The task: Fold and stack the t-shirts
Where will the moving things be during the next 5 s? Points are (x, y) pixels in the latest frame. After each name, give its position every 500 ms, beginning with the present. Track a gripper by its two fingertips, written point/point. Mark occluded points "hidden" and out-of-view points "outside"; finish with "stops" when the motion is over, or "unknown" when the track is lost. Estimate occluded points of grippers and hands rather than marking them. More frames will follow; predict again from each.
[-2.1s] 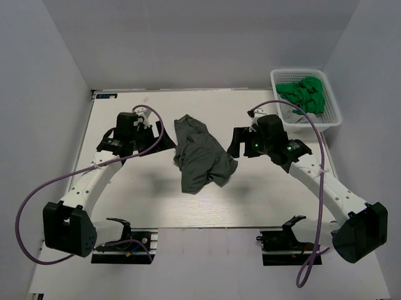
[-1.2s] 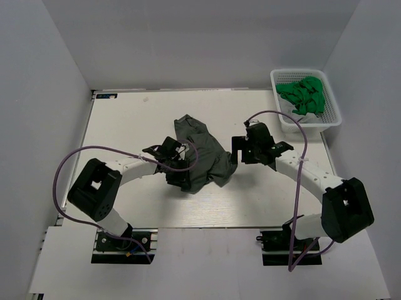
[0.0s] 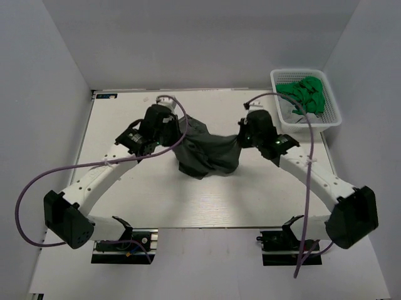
dark grey t-shirt: (206, 149) (207, 113) (210, 122) (213, 149) (212, 170) (212, 170) (212, 170) (212, 170) (210, 160) (211, 139) (211, 139)
robot's left gripper: (183, 138)/(183, 138) (168, 85)/(168, 85) (147, 80)/(147, 80) (170, 82)/(173, 81) (146, 132)/(166, 127) (147, 160)/(167, 156) (157, 193)/(175, 187) (167, 192)/(167, 192) (167, 183)/(167, 183) (167, 166)/(174, 164) (156, 184)/(175, 178)
robot's right gripper: (238, 138)/(238, 138) (261, 85)/(261, 85) (294, 74)/(294, 74) (242, 66)/(242, 66) (223, 115)/(241, 112) (231, 126)/(250, 126) (244, 170)/(263, 174) (244, 178)/(263, 182) (242, 147)/(259, 151) (241, 125)/(258, 126) (246, 161)/(264, 164)

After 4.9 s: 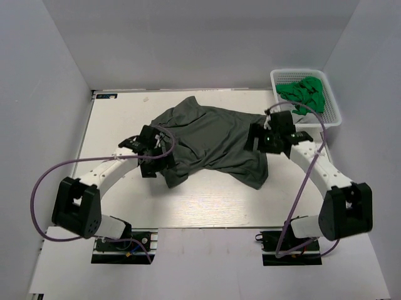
dark grey t-shirt: (211, 139) (211, 139) (210, 138) (210, 135) (210, 119) (215, 116) (207, 136) (194, 164) (189, 174) stops
robot's left gripper: (157, 176)/(176, 170) (164, 187)/(175, 183) (174, 182)/(174, 182) (173, 157)/(173, 157) (151, 86)/(151, 86) (114, 55)/(114, 55) (65, 58)/(65, 58) (152, 83)/(152, 83) (145, 109)/(163, 105) (136, 137)/(154, 130) (141, 146)/(158, 139)
robot's right gripper: (245, 147)/(263, 149) (245, 177)/(262, 181) (244, 180)/(259, 184) (259, 162)/(259, 162) (301, 99)/(301, 99) (352, 77)/(352, 77) (371, 86)/(371, 86) (278, 101)/(278, 101) (249, 118)/(266, 120) (231, 134)/(248, 134) (228, 141)/(244, 144)

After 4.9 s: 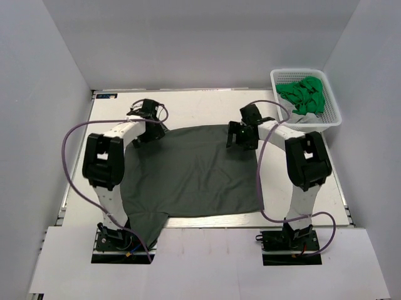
dark grey t-shirt: (187, 174) (192, 160) (197, 141) (197, 141) (197, 141) (197, 141) (197, 141) (197, 141) (201, 145) (204, 146) (205, 141)
robot's left gripper: (139, 146)/(157, 139) (150, 128)/(166, 122) (156, 109)/(172, 104) (142, 132)/(161, 124) (151, 199)/(170, 190) (156, 207)/(166, 203) (161, 202)/(161, 202) (160, 201)/(160, 201) (157, 205)/(157, 205) (165, 182)/(165, 182) (163, 148)/(163, 148)
robot's right gripper: (228, 146)/(244, 148) (233, 123)/(249, 128) (236, 110)/(252, 113) (241, 111)/(260, 114) (248, 156)/(267, 160) (248, 160)/(266, 165) (254, 165)/(271, 170) (259, 171)/(264, 173) (265, 184)/(265, 184) (261, 181)/(261, 181) (260, 155)/(260, 155)

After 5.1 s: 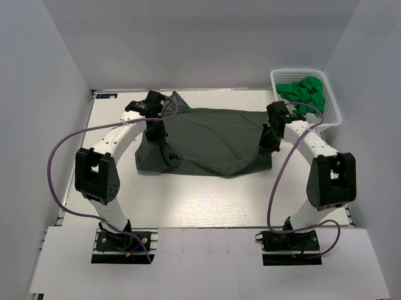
dark grey t-shirt: (206, 140) (204, 137) (204, 136) (204, 136) (203, 136) (201, 151) (204, 163) stops
robot's left gripper: (162, 145)/(162, 145) (162, 134)/(162, 134) (157, 120)/(174, 121) (147, 126)/(165, 123) (148, 151)/(165, 144) (142, 177)/(158, 166) (144, 165)/(159, 152) (150, 171)/(163, 157) (152, 174)/(164, 158) stops
robot's right gripper: (261, 153)/(261, 153) (262, 145)/(262, 145) (260, 141)/(266, 142) (253, 134)/(271, 140) (239, 148)/(255, 153) (247, 162)/(263, 170) (216, 154)/(233, 150) (175, 170)/(188, 161) (167, 173)/(176, 165) (177, 163)/(177, 163) (178, 169)/(188, 163)

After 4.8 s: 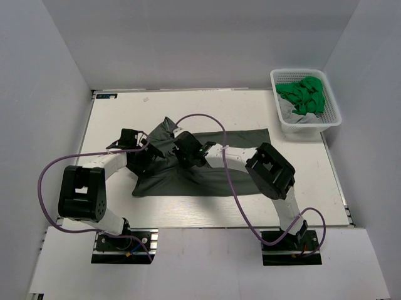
robot's left gripper: (152, 174)/(163, 158) (151, 173)/(163, 158) (144, 162)/(157, 147) (133, 177)/(149, 163) (133, 179)/(149, 165) (134, 179)/(150, 165) (140, 175)/(155, 162) (150, 178)/(164, 165) stops
robot's right gripper: (181, 165)/(183, 163) (173, 160)/(184, 154) (167, 155)/(176, 148) (166, 156)/(173, 150) (168, 151)/(168, 151) (166, 150)/(169, 148) (169, 148)/(184, 137) (230, 164)/(248, 164) (240, 165)/(256, 171) (248, 157)/(263, 165) (250, 154)/(264, 162)

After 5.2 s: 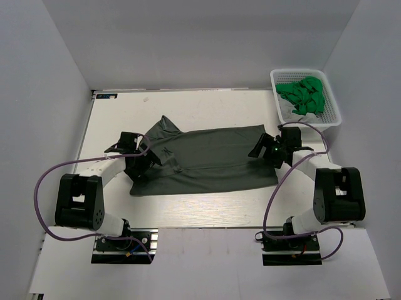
dark grey t-shirt: (202, 160) (201, 161) (201, 161) (201, 161) (201, 160) (200, 159) (200, 159) (201, 160) (202, 163) (204, 168) (204, 170)
robot's left gripper: (146, 178)/(160, 165) (142, 121)/(159, 112) (149, 122)/(166, 118) (154, 122)/(162, 121) (157, 119)/(157, 119) (157, 119)/(157, 119) (157, 120)/(157, 120) (155, 123)/(155, 123) (150, 132)/(150, 132) (146, 149)/(146, 149) (146, 157)/(146, 157)
robot's right gripper: (250, 154)/(264, 162) (253, 125)/(271, 129) (255, 118)/(273, 122) (256, 121)/(275, 124) (254, 122)/(272, 124) (251, 122)/(266, 126) (254, 125)/(261, 127) (258, 127)/(258, 127) (257, 124)/(257, 124) (260, 129)/(260, 129) (261, 132)/(261, 132)

